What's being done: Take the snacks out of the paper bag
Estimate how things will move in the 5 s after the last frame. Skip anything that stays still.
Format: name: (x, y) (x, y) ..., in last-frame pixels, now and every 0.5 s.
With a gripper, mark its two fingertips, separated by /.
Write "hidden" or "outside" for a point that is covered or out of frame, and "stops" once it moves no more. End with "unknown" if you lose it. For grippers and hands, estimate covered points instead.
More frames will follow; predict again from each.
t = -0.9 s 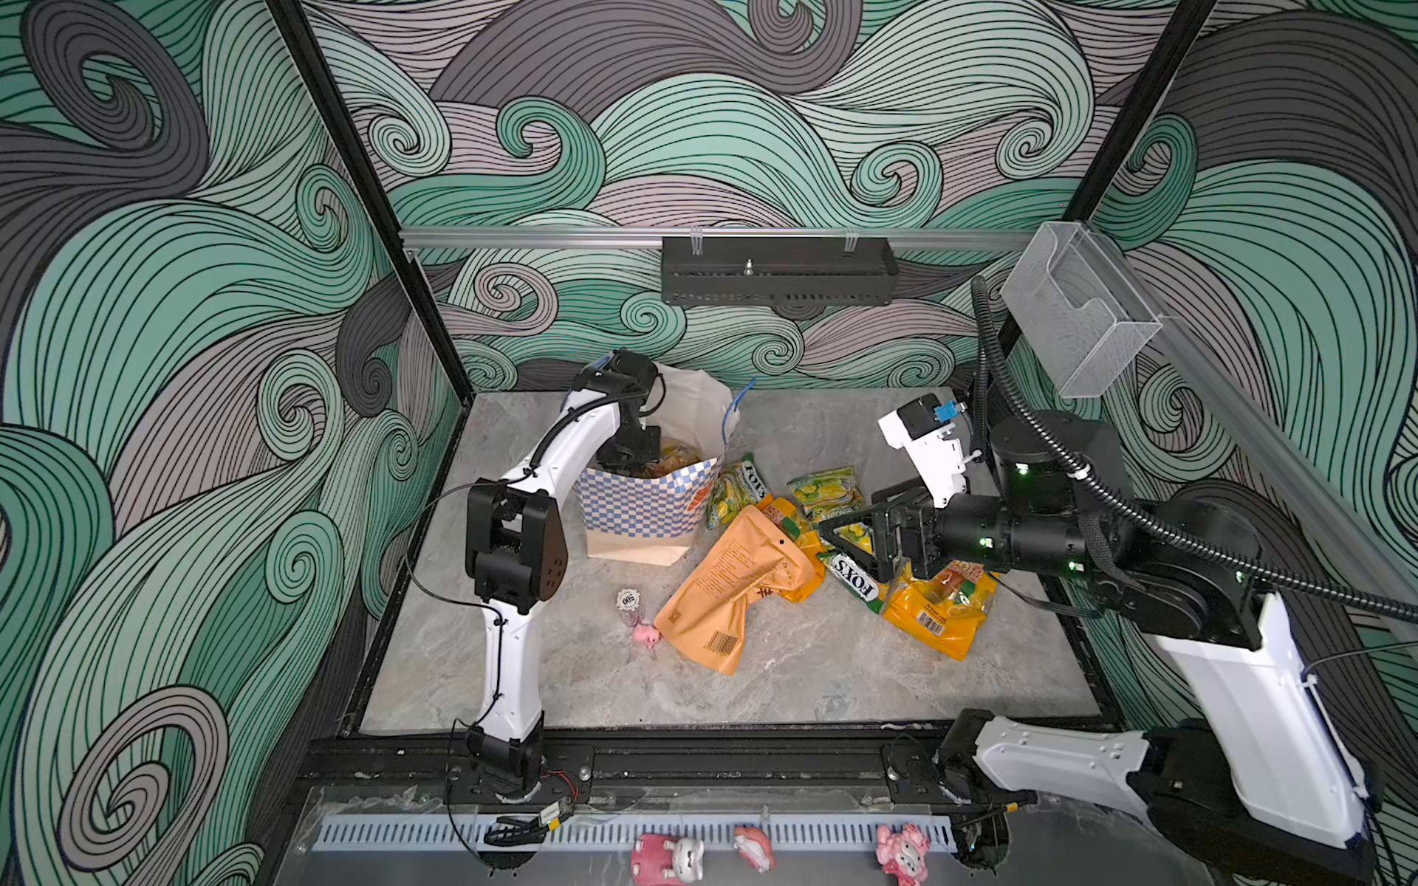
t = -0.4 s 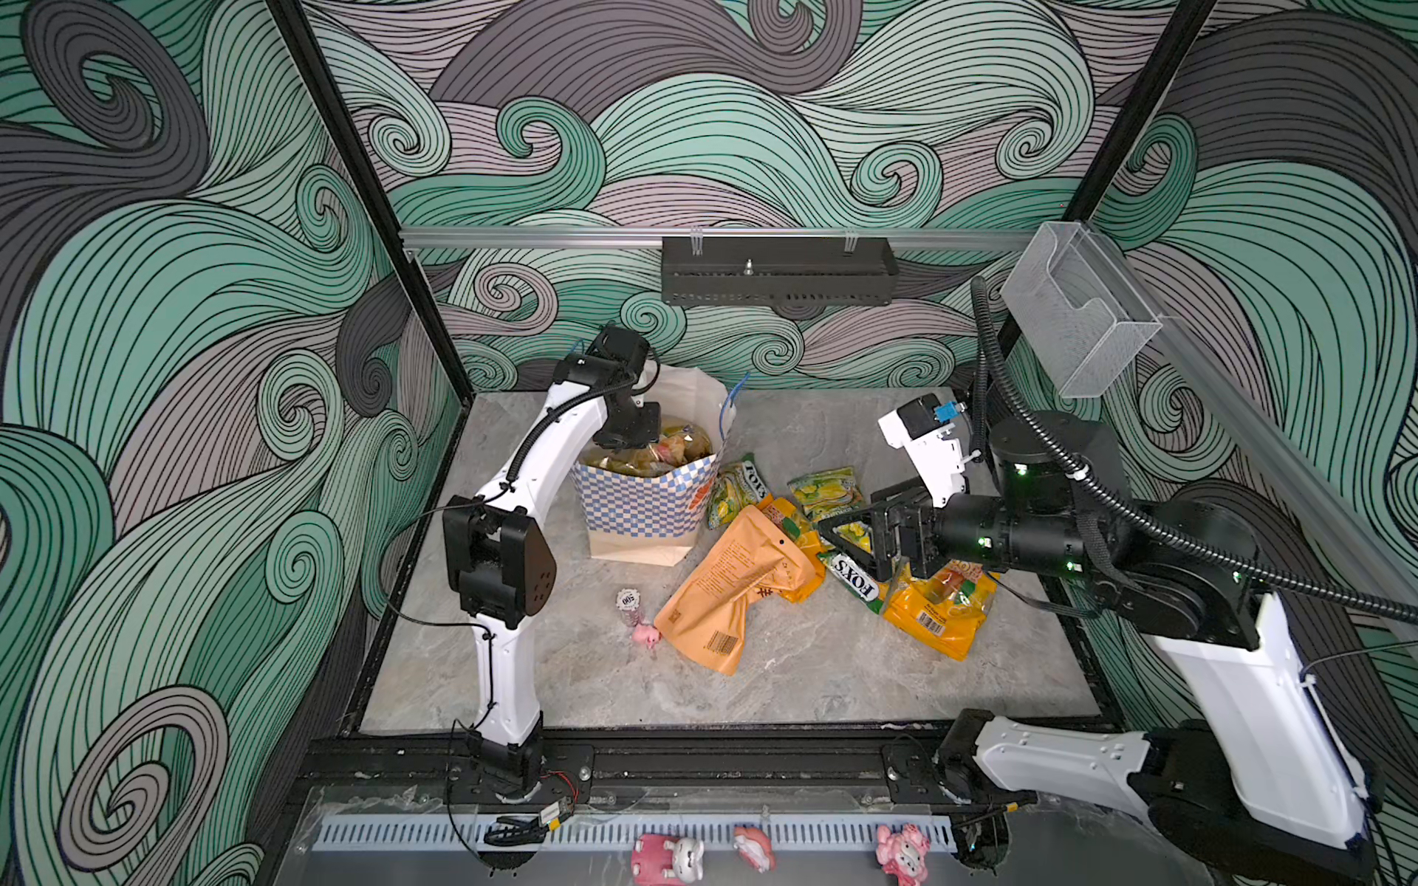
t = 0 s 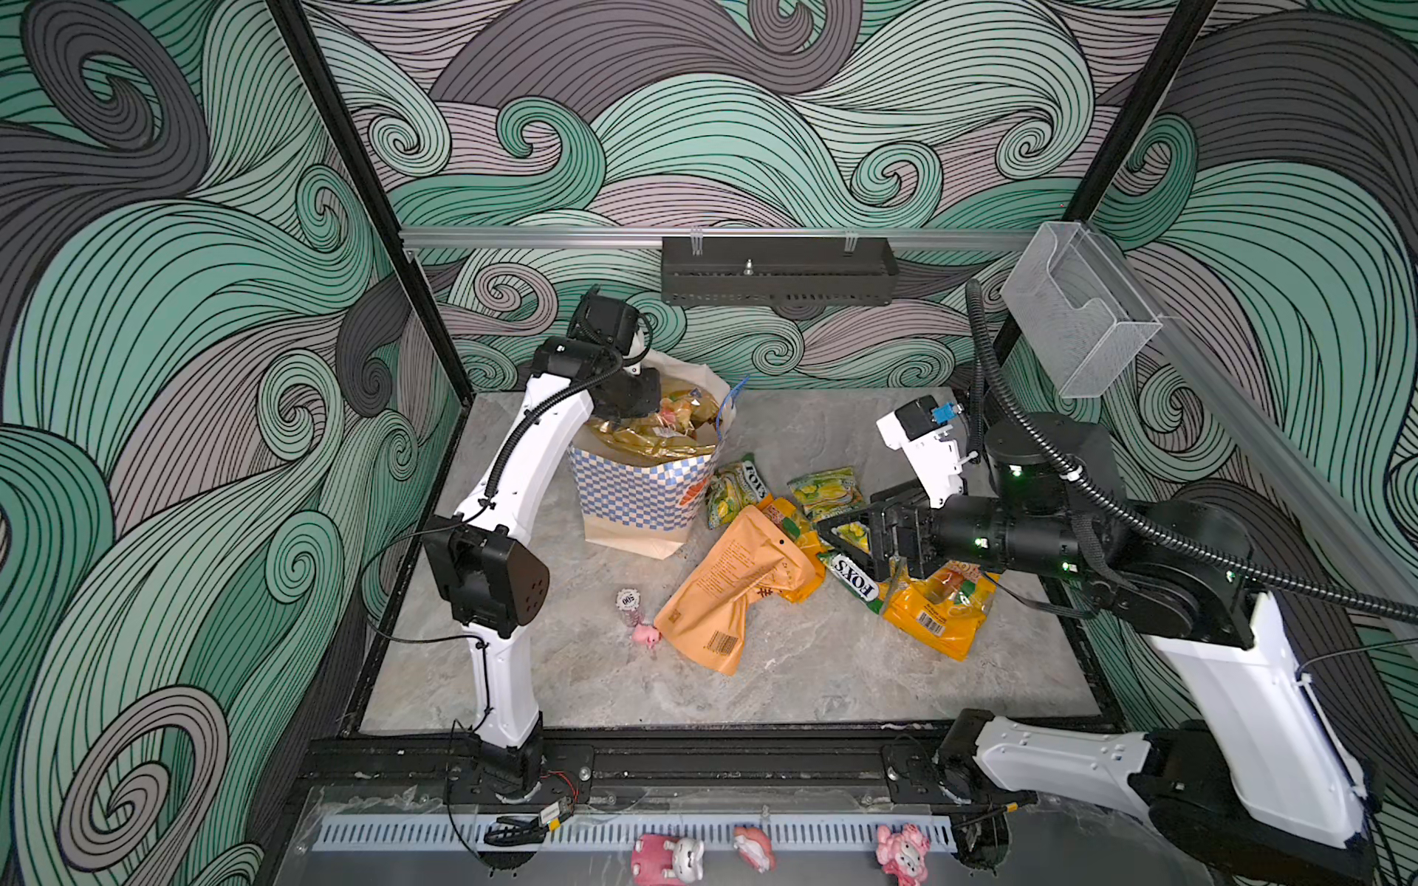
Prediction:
gold foil snack bag: (660, 427) (662, 396) (658, 363) (640, 324) (625, 249) (713, 247) (800, 391) (826, 528) (830, 567) (829, 593) (821, 620)
light orange pouch: (729, 587) (729, 587) (729, 587) (729, 587) (729, 587) (729, 587) (729, 587) (729, 587) (724, 594) (703, 607) (692, 613)
robot's left gripper: (647, 405)/(652, 404) (651, 369)/(655, 369) (642, 340)/(647, 339) (615, 309)/(620, 309) (587, 239)/(593, 239) (660, 224)/(665, 223) (790, 360)/(795, 362) (820, 509)/(824, 513) (819, 542)/(824, 545) (825, 573)/(829, 576) (815, 578)/(825, 587)
robot's right gripper: (819, 524)/(867, 498) (819, 524)/(866, 498) (817, 524)/(865, 498) (817, 523)/(865, 497) (824, 515)/(873, 490) (841, 507)/(896, 483) (968, 469)/(1050, 458) (1003, 453)/(1094, 450) (1006, 456)/(1094, 457) (987, 470)/(1070, 469) (884, 567)/(947, 554)

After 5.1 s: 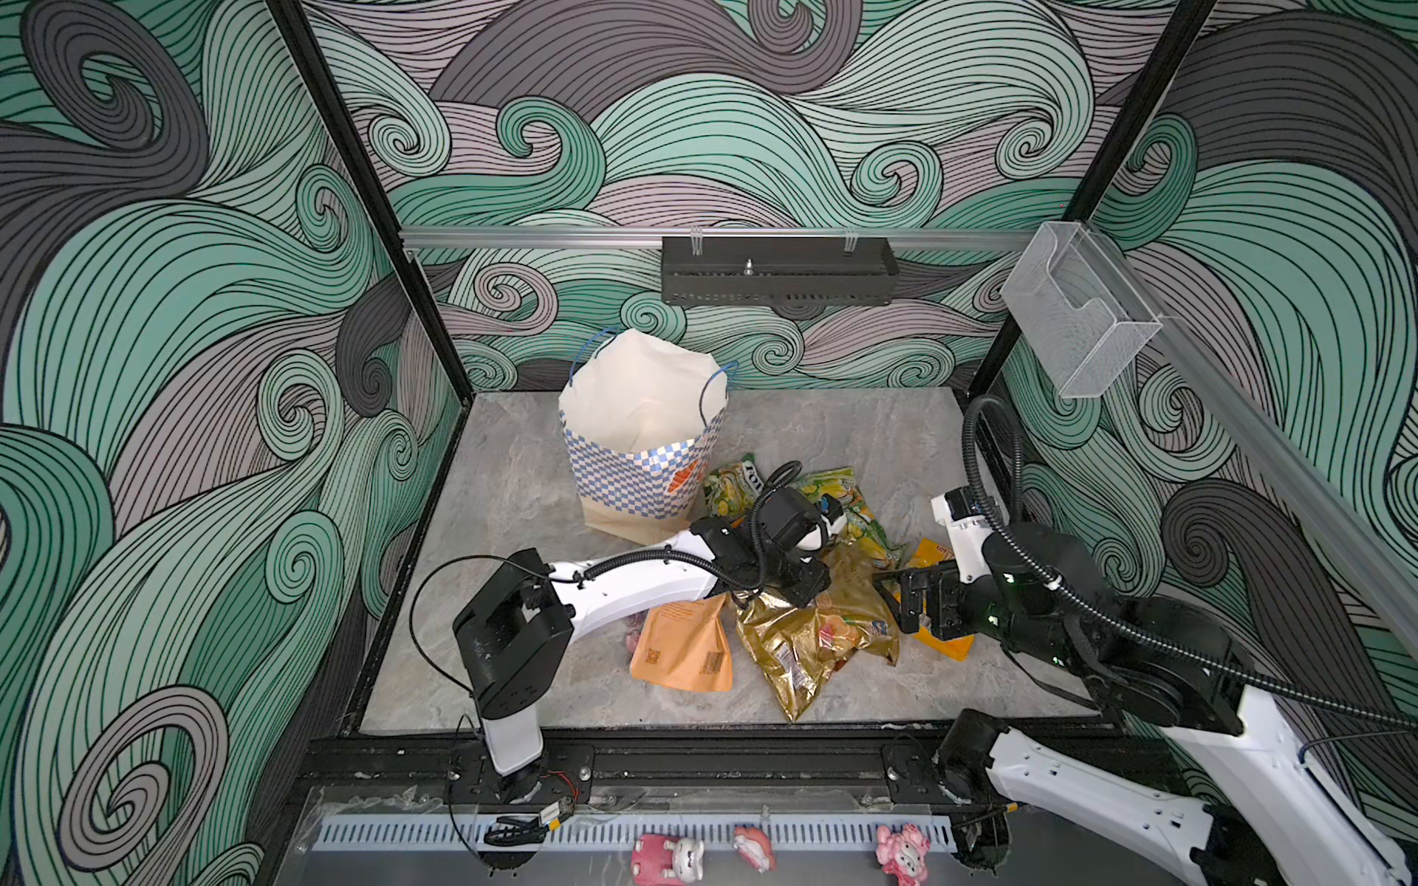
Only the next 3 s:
robot's left gripper: (812, 572)/(828, 585) (809, 560)/(831, 576) (700, 459)/(754, 480) (507, 522)/(569, 509) (472, 567)/(528, 548) (478, 542)/(531, 523) (505, 524)/(557, 512)
robot's right gripper: (872, 578)/(933, 566) (866, 589)/(925, 579) (880, 544)/(944, 548) (911, 538)/(972, 552) (906, 540)/(961, 551) (881, 516)/(932, 519) (883, 506)/(935, 509)

